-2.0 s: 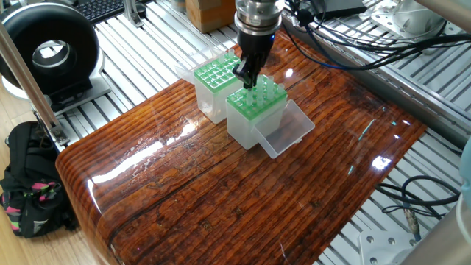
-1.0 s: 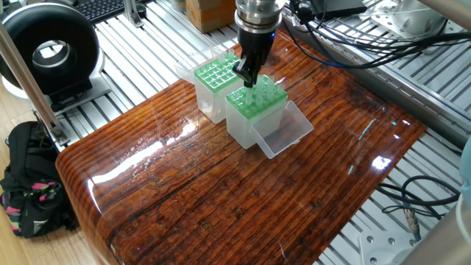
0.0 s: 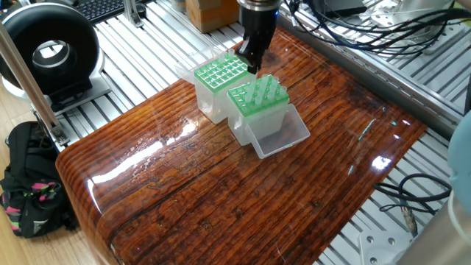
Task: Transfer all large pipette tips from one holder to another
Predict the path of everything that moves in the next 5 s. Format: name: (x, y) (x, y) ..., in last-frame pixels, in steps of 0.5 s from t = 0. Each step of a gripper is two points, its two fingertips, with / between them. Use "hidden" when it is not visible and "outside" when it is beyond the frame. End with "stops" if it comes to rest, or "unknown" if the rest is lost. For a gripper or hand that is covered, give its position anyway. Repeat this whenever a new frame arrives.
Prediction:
translucent large pipette tip: (252, 92) (252, 92) (252, 89) (254, 74) (254, 68) (254, 68) (246, 60) (226, 41) (210, 26) (209, 29) (210, 32)
gripper: (253, 67)/(255, 65) (253, 61)/(255, 59) (252, 55)/(254, 53) (252, 46)/(253, 44) (252, 34)/(254, 33) (249, 25)/(251, 23) (237, 18)/(238, 17) (223, 8)/(224, 7) (212, 4)/(213, 3) (209, 11)/(211, 9) (211, 16)/(212, 15)

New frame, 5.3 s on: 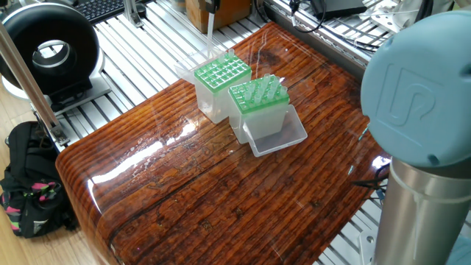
translucent large pipette tip: (210, 33) (213, 39) (214, 40) (213, 41) (212, 41) (212, 41) (212, 43) (212, 47) (215, 64) (217, 80) (217, 80)
gripper: (212, 19)/(213, 18) (213, 20)/(214, 19) (213, 20)/(214, 19) (212, 19)/(213, 18) (212, 21)/(213, 20) (210, 24)/(215, 20) (210, 26)/(216, 21) (213, 27)/(218, 22) (229, 37)/(234, 32) (245, 48)/(249, 43) (254, 60)/(258, 54)

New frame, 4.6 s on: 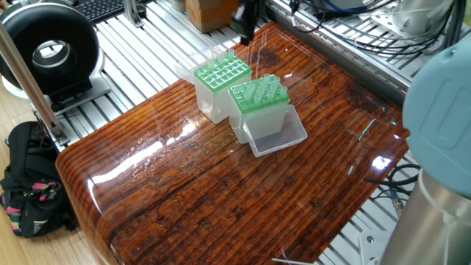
gripper: (245, 48)/(250, 43) (254, 60)/(259, 54) (258, 69)/(263, 63) (259, 75)/(265, 69) (259, 79)/(265, 72) (260, 79)/(266, 73) stops

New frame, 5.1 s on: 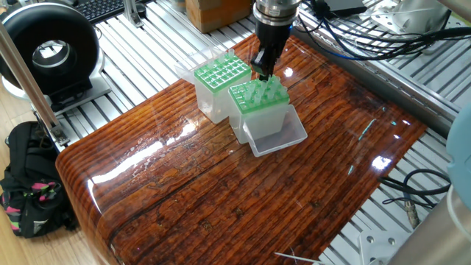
translucent large pipette tip: (262, 97) (262, 94) (262, 94) (262, 94) (262, 94) (262, 94) (262, 94) (261, 85) (255, 37) (248, 37) (214, 38)
gripper: (264, 80)/(266, 77) (263, 79)/(266, 76) (263, 75)/(265, 73) (264, 71)/(267, 68) (264, 63)/(266, 60) (262, 49)/(264, 47) (261, 36)/(263, 34) (260, 23)/(263, 21) (249, 15)/(252, 12) (231, 10)/(234, 8) (214, 9)/(217, 7)

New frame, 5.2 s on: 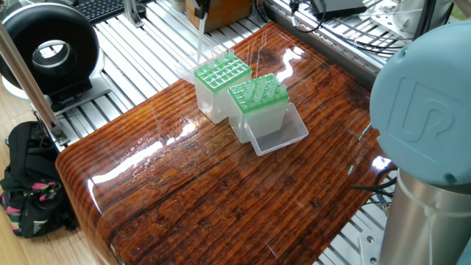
translucent large pipette tip: (201, 39) (201, 39) (201, 40) (202, 42) (204, 45) (204, 45) (203, 46) (203, 46) (205, 61) (208, 85) (208, 85)
gripper: (199, 18)/(202, 16) (200, 22)/(202, 20) (201, 24)/(204, 22) (201, 26)/(204, 23) (200, 26)/(203, 24) (200, 26)/(203, 24) (200, 27)/(203, 24) (199, 28)/(204, 25) (199, 31)/(205, 25) (200, 31)/(206, 26) (213, 33)/(218, 28)

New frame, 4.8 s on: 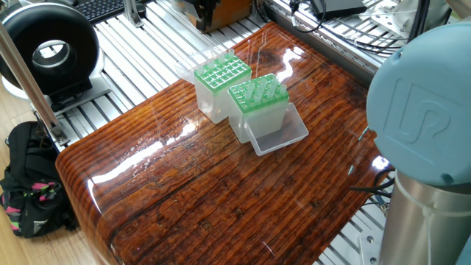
gripper: (199, 31)/(206, 26) (212, 32)/(217, 27) (224, 46)/(229, 41) (232, 58)/(237, 52) (239, 67)/(243, 61) (241, 74)/(246, 68) (239, 82)/(243, 76) (239, 89)/(244, 83) (242, 92)/(246, 85) (244, 95)/(248, 86) (244, 97)/(247, 88)

